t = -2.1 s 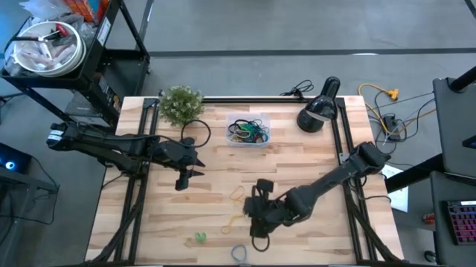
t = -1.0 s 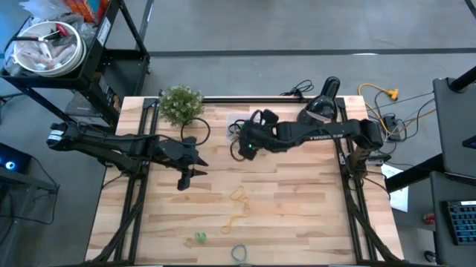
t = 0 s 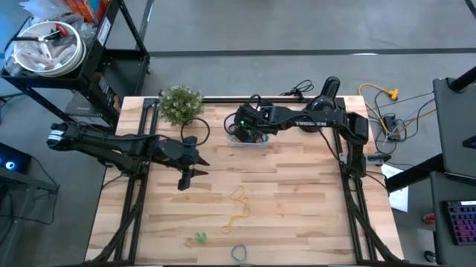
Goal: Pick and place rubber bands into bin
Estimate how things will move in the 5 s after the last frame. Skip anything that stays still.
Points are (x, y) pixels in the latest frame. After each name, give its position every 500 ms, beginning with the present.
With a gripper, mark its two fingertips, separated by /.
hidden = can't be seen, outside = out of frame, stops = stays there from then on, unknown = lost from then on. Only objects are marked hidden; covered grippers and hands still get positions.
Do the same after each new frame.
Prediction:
robot's left gripper: (209, 166)/(208, 172) (209, 166)/(208, 172) (206, 170)/(205, 176) (202, 195)/(201, 201) (206, 221)/(206, 228) (201, 231)/(202, 238) (201, 229)/(202, 235) (202, 229)/(203, 235) (203, 235)/(204, 242) (200, 235)/(201, 241) (202, 239)/(203, 239)
robot's right gripper: (248, 118)/(248, 118) (247, 120)/(249, 117) (243, 132)/(244, 127) (258, 160)/(257, 155) (275, 178)/(273, 174) (283, 187)/(281, 184) stops

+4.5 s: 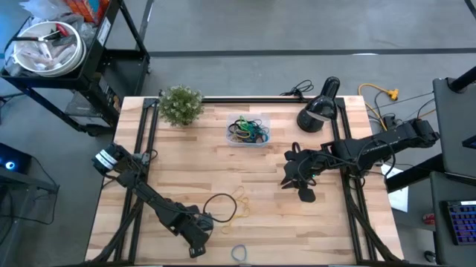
robot's left gripper: (200, 235)/(201, 241) (202, 239)/(203, 239) (207, 244)/(207, 244) (207, 242)/(207, 246) (207, 243)/(208, 248) (206, 240)/(206, 244) (206, 242)/(206, 242) (216, 238)/(216, 238) (229, 214)/(229, 214) (239, 172)/(239, 172) (242, 138)/(242, 138)
robot's right gripper: (282, 188)/(281, 185) (282, 187)/(281, 184) (281, 187)/(281, 184) (281, 186)/(281, 184) (281, 185)/(280, 183) (281, 185)/(280, 183) (282, 185)/(281, 183) (281, 185)/(281, 183) (281, 185)/(281, 183) (280, 181)/(279, 178) (278, 177)/(278, 175)

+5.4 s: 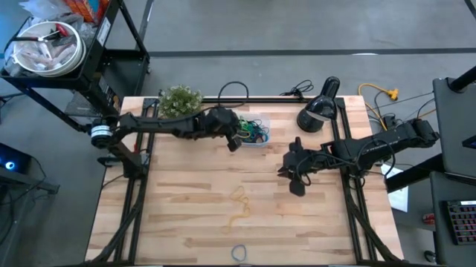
robot's left gripper: (240, 126)/(240, 126) (239, 119)/(239, 119) (243, 126)/(243, 127) (242, 124)/(244, 129) (245, 126)/(246, 132) (238, 157)/(238, 163) (238, 173)/(239, 179) (231, 179)/(231, 185) (233, 183)/(233, 189) (235, 197)/(233, 203) (238, 202)/(236, 208)
robot's right gripper: (278, 175)/(278, 173) (274, 169)/(274, 167) (273, 167)/(273, 164) (273, 167)/(274, 164) (274, 169)/(274, 166) (273, 171)/(274, 168) (273, 171)/(273, 169) (269, 174)/(269, 172) stops

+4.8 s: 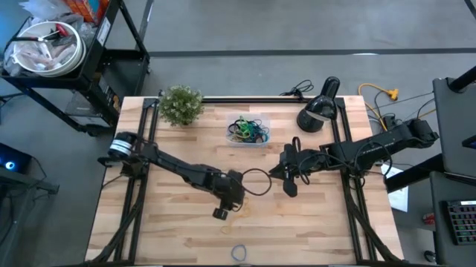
robot's left gripper: (239, 200)/(237, 207) (237, 203)/(235, 209) (236, 203)/(234, 209) (234, 202)/(233, 204) (233, 201)/(233, 201) (240, 192)/(240, 192) (241, 174)/(241, 174) (243, 147)/(243, 147) (240, 122)/(240, 122) stops

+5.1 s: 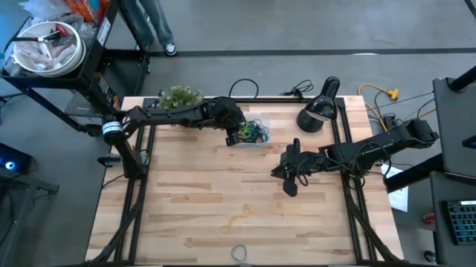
robot's left gripper: (240, 122)/(241, 126) (234, 135)/(235, 141) (221, 157)/(221, 163) (209, 176)/(209, 183) (204, 181)/(205, 188) stops
robot's right gripper: (271, 174)/(271, 172) (268, 187)/(268, 185) (251, 209)/(250, 206) (237, 219)/(235, 215) (241, 217)/(238, 211) (240, 218)/(238, 213) (240, 218)/(239, 213) (242, 216)/(242, 213) (246, 214)/(246, 214) (244, 205)/(244, 205) (240, 194)/(240, 194)

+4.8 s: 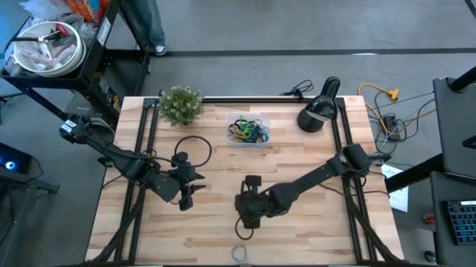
robot's left gripper: (204, 178)/(205, 185) (207, 179)/(208, 186) (208, 181)/(210, 187) (209, 179)/(211, 185) (210, 177)/(212, 184) (211, 176)/(212, 183) (211, 175)/(213, 181) (211, 174)/(213, 181) (212, 180)/(213, 187) (217, 186)/(217, 192) (220, 186)/(220, 193)
robot's right gripper: (242, 200)/(242, 200) (242, 176)/(242, 176) (250, 150)/(250, 150) (254, 126)/(254, 126) (254, 120)/(254, 120) (250, 128)/(250, 128) (248, 129)/(249, 126) (247, 127)/(249, 122) (248, 124)/(250, 118) (253, 143)/(253, 136) (259, 173)/(258, 167)

